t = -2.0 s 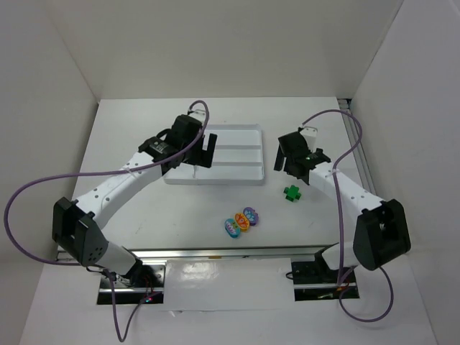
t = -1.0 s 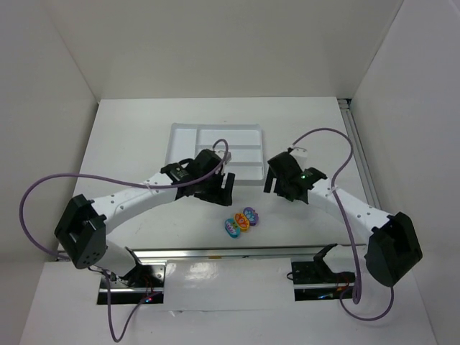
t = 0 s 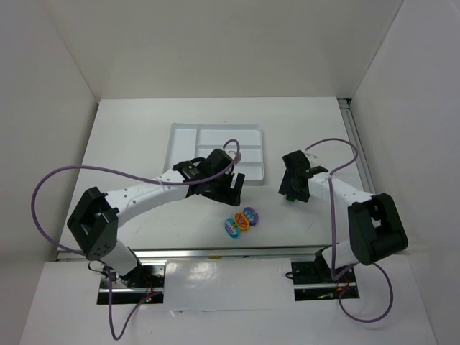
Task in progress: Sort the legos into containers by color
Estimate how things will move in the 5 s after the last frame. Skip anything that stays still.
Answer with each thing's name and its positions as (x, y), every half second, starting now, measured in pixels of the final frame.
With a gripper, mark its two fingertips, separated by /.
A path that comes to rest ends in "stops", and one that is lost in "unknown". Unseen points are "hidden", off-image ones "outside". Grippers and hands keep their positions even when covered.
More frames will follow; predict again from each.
square green brick: hidden hidden (262, 161) (256, 162) (254, 163) (253, 164) (253, 165) hidden hidden hidden hidden
long green brick: hidden hidden (259, 163) (253, 164) (250, 165) (250, 165) (249, 167) (248, 167) (224, 154) (190, 136) (184, 142)
small green brick: (290, 198) hidden (256, 166) (251, 167) (248, 168) (247, 168) (246, 169) (245, 168) (221, 155) (186, 136) (180, 142)
robot's left gripper: (220, 197)/(239, 203) (220, 192)/(240, 198) (207, 137)/(227, 138) (237, 155)/(250, 155) (238, 160)/(247, 157) (242, 161)/(248, 158) (249, 164)/(254, 162) (250, 162)/(253, 161) (234, 145)/(238, 143) (183, 132)/(189, 129) (179, 143)/(185, 139)
robot's right gripper: (285, 193)/(298, 198) (289, 194)/(297, 196) (267, 175)/(276, 174) (252, 169)/(259, 165) (252, 172)/(260, 167) (251, 172)/(259, 168) (250, 174)/(257, 169) (249, 173)/(257, 168) (251, 172)/(258, 167) (240, 164)/(249, 161) (230, 155)/(237, 154)

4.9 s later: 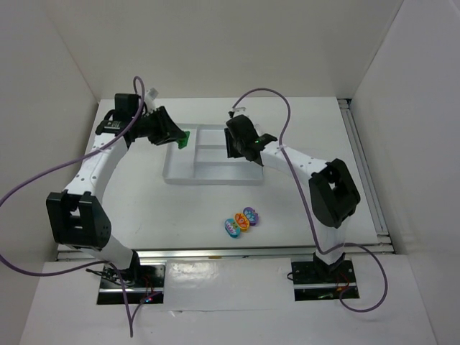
long green brick: (183, 139) (187, 147) (196, 148) (203, 150) (210, 145) (213, 137) hidden (217, 137) (224, 140) hidden hidden
small green brick: (180, 139) (183, 147) (191, 149) (200, 149) (205, 149) hidden hidden hidden (203, 134) (209, 142) (211, 149)
robot's left gripper: (179, 138)/(185, 135) (182, 146)/(189, 143) (190, 148)/(196, 145) (207, 150)/(211, 147) (209, 144)/(214, 142) (208, 137)/(214, 135) (209, 140)/(215, 137) (209, 140)/(215, 137) (202, 137)/(208, 134) (201, 140)/(208, 138) (206, 152)/(214, 151)
robot's right gripper: (229, 151)/(237, 150) (225, 153)/(237, 152) (228, 158)/(243, 155) (214, 161)/(232, 150) (205, 149)/(221, 148) (206, 146)/(218, 147) (206, 147)/(214, 148) (211, 146)/(214, 147) (219, 151)/(222, 152) (230, 154)/(233, 154) (242, 156)/(245, 156)

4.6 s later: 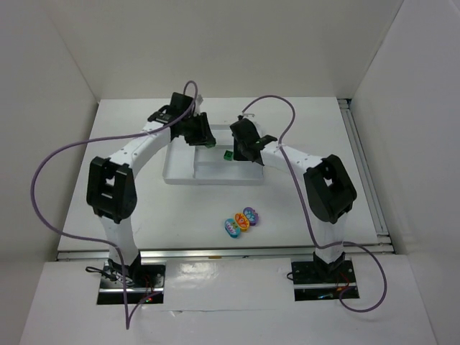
small green brick: (211, 145) (211, 151) (212, 156) (212, 157) (212, 157) hidden (212, 157) stops
teal oval brick: (232, 228) (232, 228) (232, 228) (232, 228) (232, 228) (232, 228) (226, 232) (225, 233) stops
orange oval brick: (241, 221) (241, 221) (241, 221) (241, 221) (241, 221) (241, 221) (234, 224) stops
purple oval brick: (250, 216) (250, 216) (250, 216) (250, 216) (250, 216) (250, 216) (242, 218) (239, 216) (239, 216) (240, 218) (240, 220)
robot's left gripper: (207, 144)/(214, 142) (206, 153)/(214, 152) (199, 153)/(219, 151) (190, 145)/(212, 143) (192, 181)/(213, 183) (207, 205)/(223, 207) (206, 220)/(220, 221) (200, 212)/(214, 211) (191, 195)/(207, 194) (187, 193)/(202, 191) (187, 192)/(202, 192)
robot's right gripper: (237, 155)/(240, 155) (242, 158)/(246, 158) (240, 151)/(260, 152) (254, 163)/(275, 163) (244, 206)/(265, 204) (241, 216)/(261, 214) (230, 217)/(247, 216) (233, 205)/(256, 208) (225, 206)/(247, 214) (228, 212)/(249, 221) (233, 218)/(255, 227)

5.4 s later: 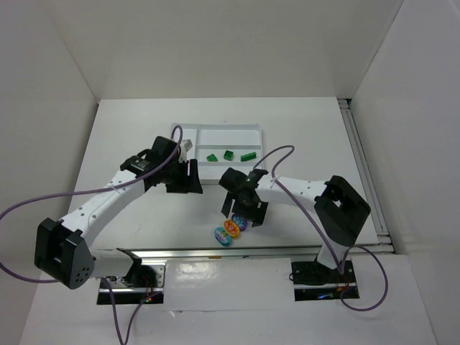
teal oval brick: (223, 236) (223, 236) (223, 236) (225, 231) (230, 199) (236, 185) (236, 186) (237, 186) (235, 188) (205, 163) (183, 153)
orange oval brick: (231, 229) (231, 229) (231, 228) (232, 222) (237, 189) (243, 175) (242, 175) (243, 174) (252, 168) (260, 165) (266, 166)
purple oval brick: (239, 222) (239, 222) (239, 222) (239, 215) (244, 181) (250, 167) (250, 167) (251, 166) (260, 161) (268, 159) (274, 160)
robot's left gripper: (187, 191)/(202, 191) (186, 194)/(200, 194) (184, 194)/(199, 194) (186, 194)/(202, 194) (215, 183)/(226, 187) (223, 185)/(233, 188) (232, 185)/(241, 189) (235, 185)/(239, 187) (233, 187)/(238, 188) (187, 156)/(195, 154) (180, 153)/(188, 150)
robot's right gripper: (230, 216)/(252, 224) (228, 218)/(251, 228) (225, 220)/(246, 230) (230, 214)/(246, 221) (233, 170)/(250, 177) (241, 163)/(258, 170) (239, 164)/(256, 171) (240, 163)/(257, 171) (253, 155)/(269, 164) (261, 152)/(277, 161) (265, 154)/(281, 163)

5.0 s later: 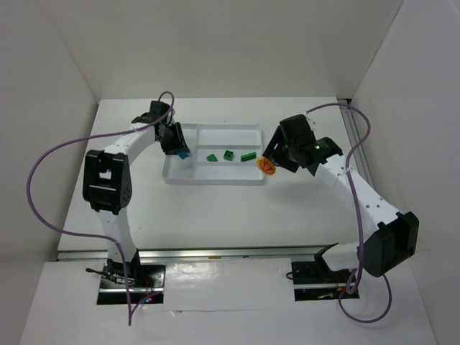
orange oval brick: (266, 166) (264, 167) (262, 167) (261, 166) (260, 165) (260, 165) (256, 168) (248, 172) (229, 142) (223, 134) (225, 136)
purple oval brick: (274, 160) (272, 160) (271, 161) (270, 159) (269, 159) (269, 158) (272, 154) (274, 152) (278, 152) (280, 152) (274, 155)
robot's left gripper: (180, 153)/(187, 150) (174, 147)/(194, 141) (229, 154)/(241, 158) (246, 162)/(257, 168) (252, 165)/(262, 168) (258, 162)/(262, 163) (254, 165)/(258, 166) (243, 169)/(248, 170) (216, 128)/(223, 127) (218, 133)/(224, 131) (210, 133)/(227, 127)
robot's right gripper: (265, 154)/(281, 163) (265, 155)/(281, 164) (261, 156)/(277, 164) (258, 154)/(274, 162) (257, 153)/(273, 161) (257, 152)/(272, 161) (259, 151)/(274, 159) (264, 147)/(279, 156) (269, 147)/(284, 156) stops

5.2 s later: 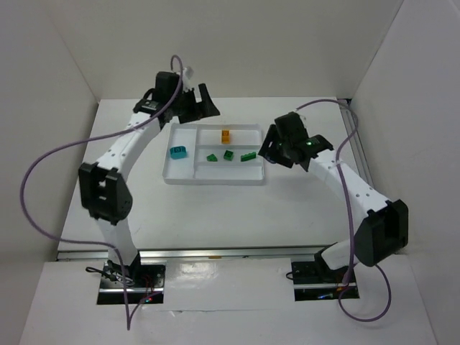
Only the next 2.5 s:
purple oval brick: (270, 157) (240, 166) (237, 168) (233, 170) stops
robot's left gripper: (200, 118)/(218, 113) (178, 141)/(198, 135) (179, 147)/(198, 141) (179, 146)/(198, 140) (173, 138)/(193, 133) (168, 133)/(189, 128)
robot's right gripper: (260, 153)/(276, 160) (231, 168)/(248, 170) (229, 166)/(245, 168) (229, 165)/(252, 166) (294, 147)/(316, 158) (315, 154)/(337, 168)

